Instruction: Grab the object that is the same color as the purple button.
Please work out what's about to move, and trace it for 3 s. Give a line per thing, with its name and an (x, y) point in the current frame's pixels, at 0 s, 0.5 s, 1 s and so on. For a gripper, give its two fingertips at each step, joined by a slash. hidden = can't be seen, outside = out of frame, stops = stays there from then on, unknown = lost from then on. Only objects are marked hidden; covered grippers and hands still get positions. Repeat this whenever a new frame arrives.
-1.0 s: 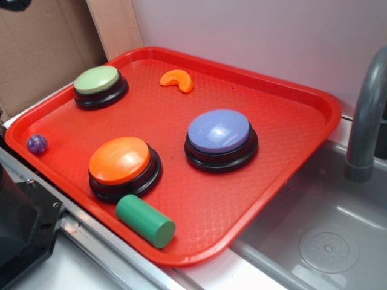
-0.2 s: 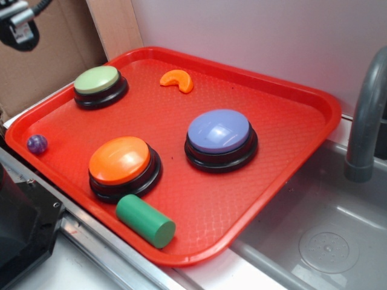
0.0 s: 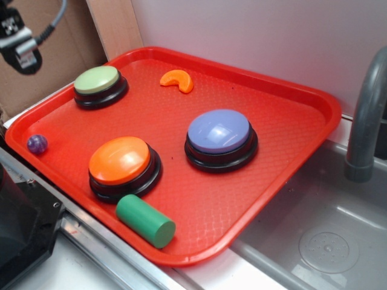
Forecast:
robot's right gripper: (15, 50)/(36, 65) (29, 98)/(48, 120) (37, 130)/(56, 149) (32, 136)/(54, 158) (20, 136)/(43, 156) (20, 141)/(36, 152) (17, 131)/(36, 137)

